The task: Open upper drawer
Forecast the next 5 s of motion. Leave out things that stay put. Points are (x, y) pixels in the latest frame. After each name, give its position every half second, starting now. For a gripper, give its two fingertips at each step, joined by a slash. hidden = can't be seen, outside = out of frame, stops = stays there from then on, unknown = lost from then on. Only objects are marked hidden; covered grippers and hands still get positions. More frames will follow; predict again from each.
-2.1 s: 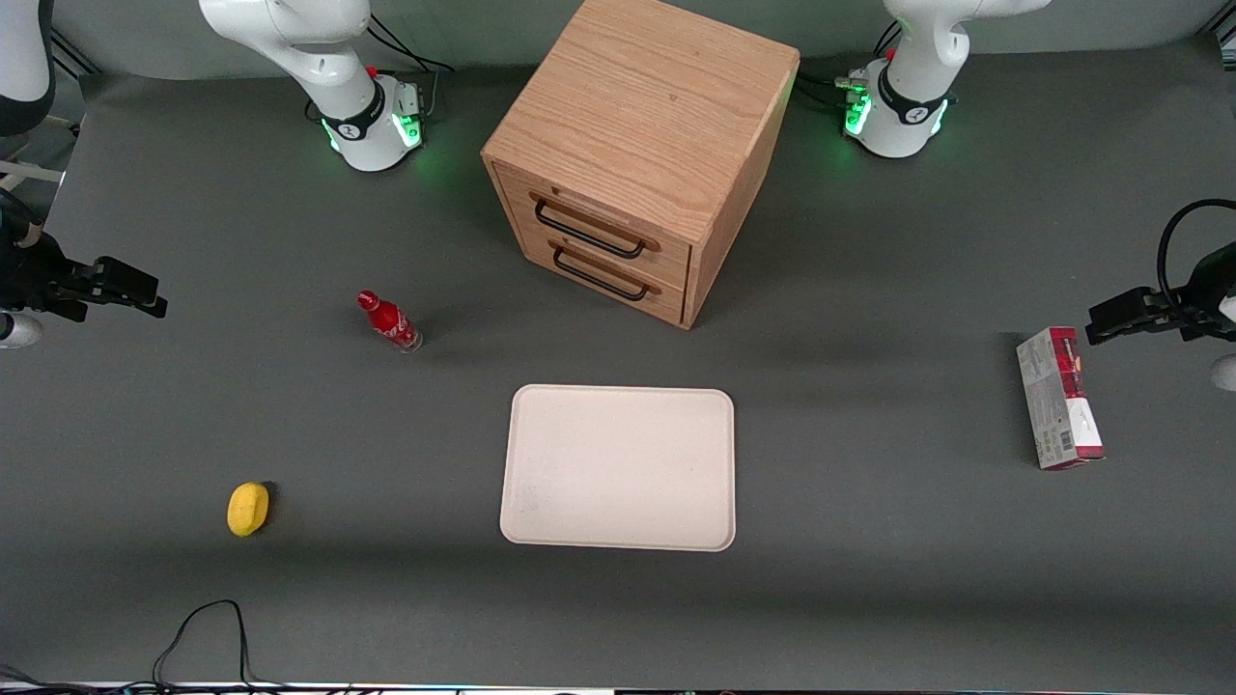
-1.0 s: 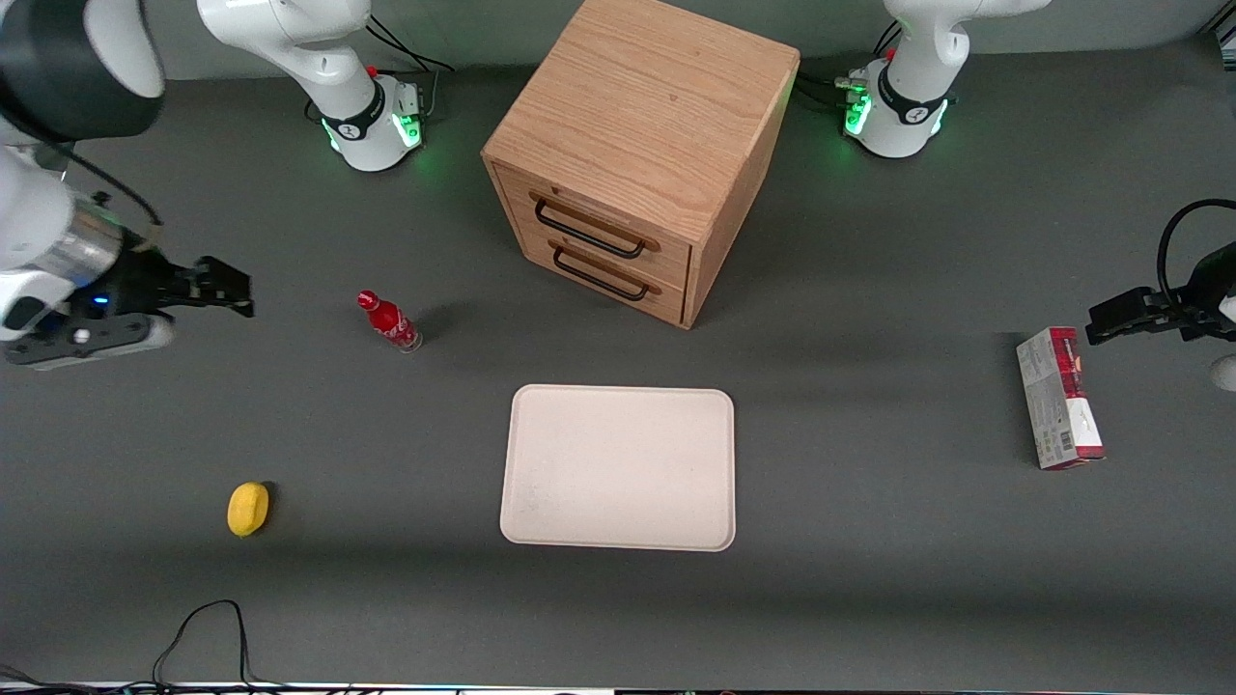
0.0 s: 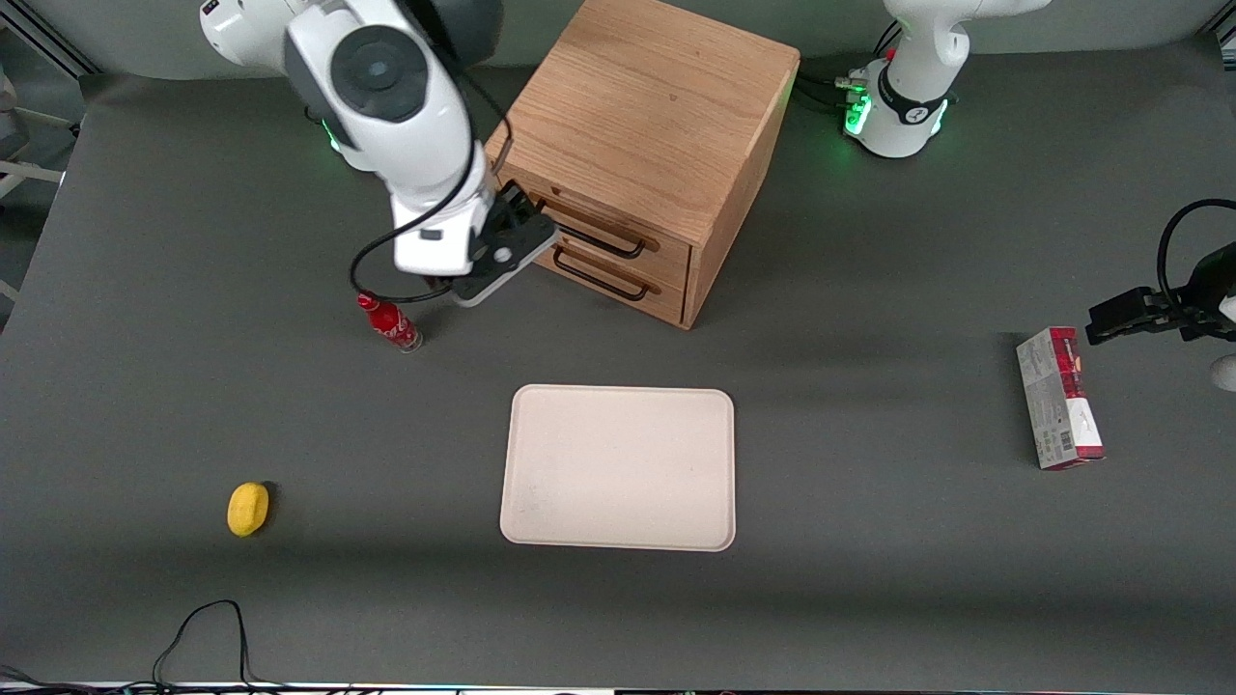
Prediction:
wooden upper drawer with black handle: (624, 164) (624, 164) (624, 164) (624, 164) (624, 164) (624, 164) (623, 165) (621, 169) (619, 174) (607, 194) (599, 209)
gripper: (466, 282)/(520, 238) (518, 254)/(566, 207) (536, 246)/(575, 192) (543, 262)/(577, 208) (547, 278)/(579, 226) (549, 285)/(581, 234) (551, 287)/(580, 235) (557, 305)/(582, 252) (556, 307)/(581, 255) (535, 321)/(564, 268) (533, 343)/(565, 291)

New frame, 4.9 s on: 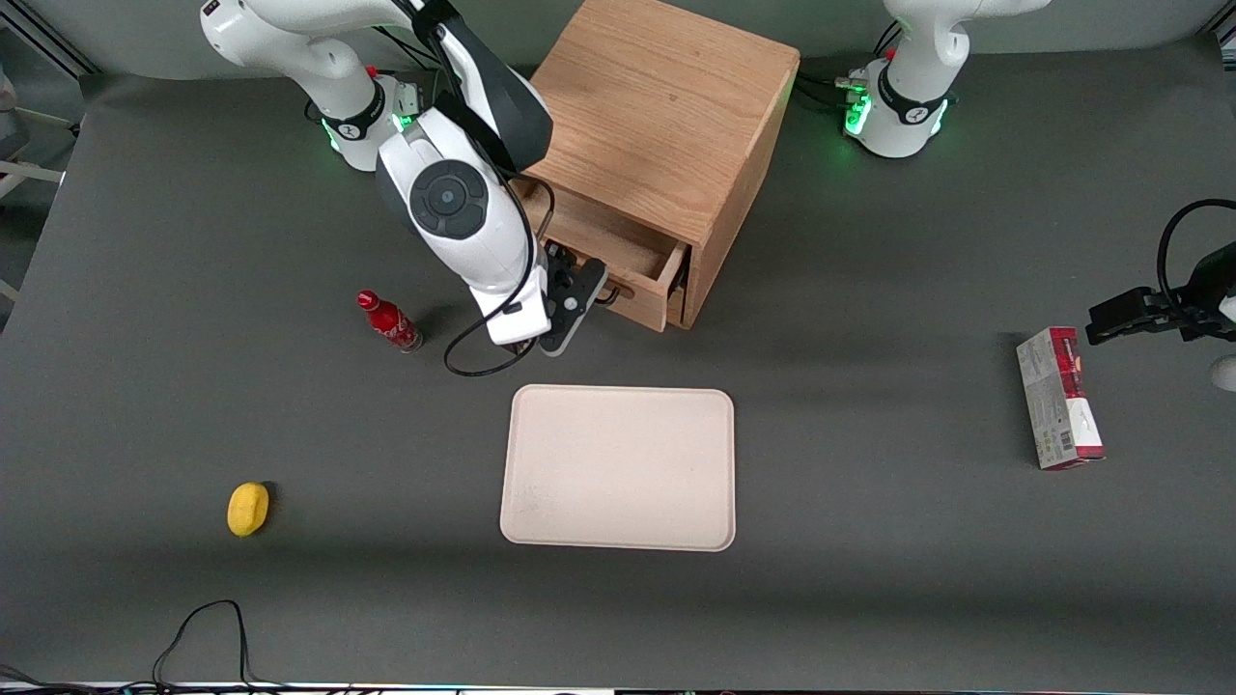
wooden upper drawer with black handle: (601, 207) (588, 228) (576, 249) (563, 273) (553, 290) (547, 300) stops
gripper: (533, 339)/(565, 287) (513, 364)/(549, 312) (495, 391)/(533, 341) (476, 411)/(517, 363) (457, 429)/(500, 382) (444, 443)/(488, 397) (421, 435)/(469, 383) (302, 413)/(366, 361) (174, 376)/(251, 348) (92, 362)/(167, 347) (99, 348)/(175, 334)

